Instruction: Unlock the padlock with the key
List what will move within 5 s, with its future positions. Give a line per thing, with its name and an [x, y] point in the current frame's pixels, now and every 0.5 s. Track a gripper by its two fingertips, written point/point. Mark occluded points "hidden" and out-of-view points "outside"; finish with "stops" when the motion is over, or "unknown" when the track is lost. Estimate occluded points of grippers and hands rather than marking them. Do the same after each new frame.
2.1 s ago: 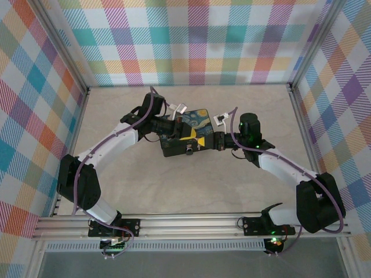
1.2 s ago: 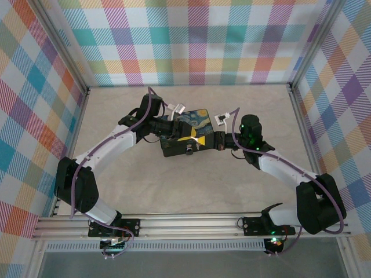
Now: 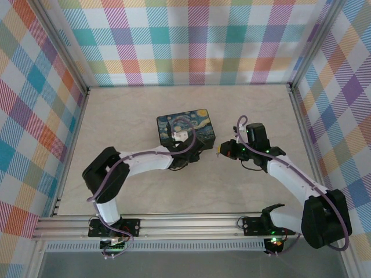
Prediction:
small silver keys on ring: [218, 151] [219, 151] [221, 151] [218, 161] [206, 167] [201, 159] [201, 159] [199, 158] [197, 155] [196, 153] [196, 151]
robot's left gripper: [181, 155]/[193, 153] [184, 153]/[194, 150] [186, 151]/[191, 150] [184, 152]/[189, 151] [185, 148]/[190, 147] [189, 150]/[193, 148] [191, 149]/[195, 146] [190, 149]/[195, 146] [190, 148]/[194, 145] stops
robot's right gripper: [219, 149]/[219, 149] [222, 148]/[222, 148] [223, 149]/[223, 149] [221, 160]/[221, 160] [208, 166]/[208, 166] [201, 156]/[201, 156] [204, 161]/[204, 161] [200, 158]/[200, 158] [199, 156]/[199, 156] [198, 153]/[198, 153] [199, 152]/[199, 152]

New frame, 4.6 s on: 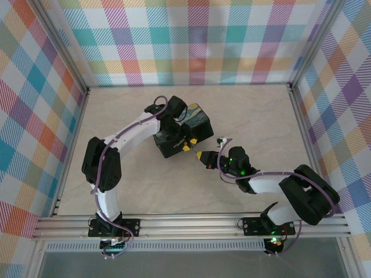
black tin box with Starry Night lid: [183, 131] [183, 131] [182, 130] [181, 129] [178, 128] [174, 127] [172, 126] [171, 126] [170, 127] stops
small metal padlock: [189, 144] [189, 144] [189, 143] [188, 141] [184, 139] [180, 136] [177, 135] [176, 135] [175, 136] stops
small silver keys on ring: [196, 152] [196, 151] [197, 149] [195, 147] [192, 144] [188, 141] [184, 140] [181, 139] [180, 141] [181, 143] [180, 144]
robot's left gripper: [190, 147]/[194, 143] [190, 146]/[194, 143] [190, 146]/[194, 142] [190, 144]/[194, 140] [186, 142]/[190, 138] [182, 140]/[185, 136] [178, 138]/[181, 134] [178, 137]/[181, 133] [176, 137]/[179, 133] [176, 139]/[179, 135] [175, 140]/[178, 136]
robot's right gripper: [198, 153]/[198, 153] [199, 152]/[199, 152] [199, 150]/[199, 150] [198, 148]/[198, 148] [194, 145]/[194, 145] [190, 142]/[190, 142] [185, 140]/[185, 140] [183, 137]/[183, 137] [181, 137]/[182, 137] [191, 139]/[195, 136] [185, 148]/[188, 141]

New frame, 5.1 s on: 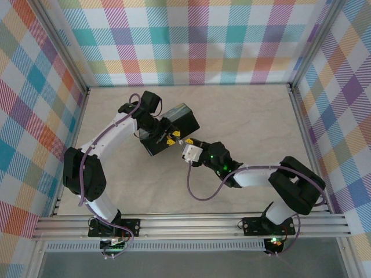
black tin box with Starry Night lid: [169, 130] [169, 130] [169, 130] [169, 130] [169, 130] [168, 130] [168, 131] [168, 131] [168, 131] [167, 137] [166, 138]
robot's right gripper: [183, 148]/[186, 141] [182, 144]/[184, 139] [180, 144]/[182, 140] [180, 143]/[180, 141] [180, 145]/[183, 141] [185, 145]/[187, 141] [181, 142]/[182, 138] [177, 142]/[178, 139] [177, 141]/[178, 139] [178, 143]/[179, 142] [177, 148]/[180, 142]

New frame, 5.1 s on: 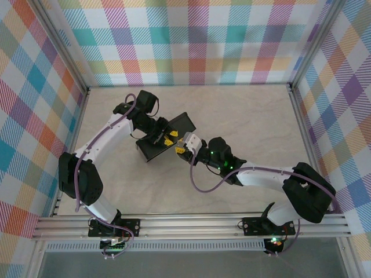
black tin box with Starry Night lid: [166, 137] [165, 137] [165, 136] [165, 136] [164, 136] [164, 136] [164, 136] [162, 133] [166, 136] [171, 141] [166, 151]
small metal padlock: [172, 138] [171, 138] [171, 137] [170, 137] [170, 135] [170, 135] [170, 135] [170, 132] [173, 129] hidden [171, 144]
robot's left gripper: [173, 141]/[176, 136] [173, 140]/[176, 136] [173, 140]/[176, 136] [173, 140]/[176, 136] [171, 138]/[177, 129] [153, 122]/[159, 112] [134, 128]/[141, 122] [138, 140]/[144, 136] [147, 140]/[151, 136] [154, 143]/[159, 139] [160, 141]/[164, 137]
robot's right gripper: [177, 147]/[181, 141] [175, 141]/[180, 136] [173, 141]/[177, 138] [175, 138]/[176, 137] [176, 138]/[177, 137] [176, 139]/[177, 138] [178, 137]/[179, 137] [175, 134]/[176, 134] [177, 131]/[177, 130] [181, 135]/[181, 134] [173, 144]/[173, 143]

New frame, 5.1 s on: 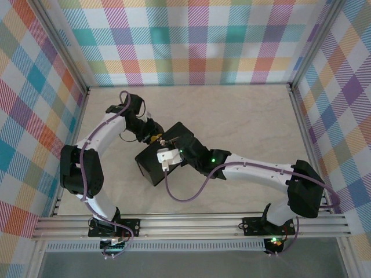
black tin box with Starry Night lid: [165, 153] [163, 151] [166, 150] [174, 150] [177, 147] stops
small metal padlock: [171, 144] [170, 141] hidden hidden hidden [180, 126] stops
robot's left gripper: [160, 140]/[164, 137] [160, 136]/[166, 132] [155, 142]/[161, 137] [154, 142]/[159, 136] [155, 133]/[160, 128] [155, 133]/[160, 127] [155, 134]/[160, 129] stops
robot's right gripper: [173, 144]/[173, 143] [173, 138]/[173, 137] [180, 133]/[179, 127] [192, 134]/[191, 126] [186, 123]/[184, 115] [193, 121]/[191, 112] [187, 114]/[186, 105] [184, 124]/[183, 116] [181, 128]/[180, 119] [180, 129]/[178, 121] [180, 131]/[178, 123]

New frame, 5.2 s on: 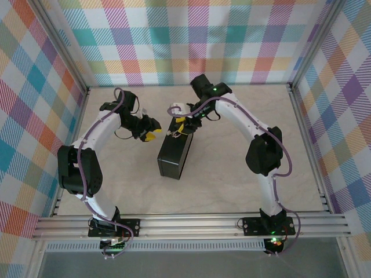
black tin box with Starry Night lid: [176, 145] [175, 144] [173, 143] [174, 138] [177, 132] [176, 129] [175, 128] [173, 127] [172, 125] [170, 124] [168, 123]
small metal padlock: [180, 127] [179, 127] [178, 127] [179, 125] [180, 121] [179, 119] [177, 117] hidden hidden hidden hidden
robot's left gripper: [155, 137]/[161, 131] [155, 137]/[160, 132] [154, 140]/[159, 134] [154, 143]/[159, 138] [160, 145]/[166, 140] [167, 144]/[172, 139] [168, 142]/[173, 138] [169, 140]/[173, 136] [168, 139]/[172, 135] [163, 138]/[168, 133] [154, 137]/[158, 131]
robot's right gripper: [179, 132]/[178, 123] [179, 132]/[178, 126] [178, 129]/[179, 123] [181, 125]/[184, 120] [184, 121]/[188, 117] [181, 120]/[186, 118] [177, 117]/[182, 117] [175, 114]/[180, 115] [172, 111]/[177, 112] [165, 106]/[170, 108] [170, 107]/[175, 107]

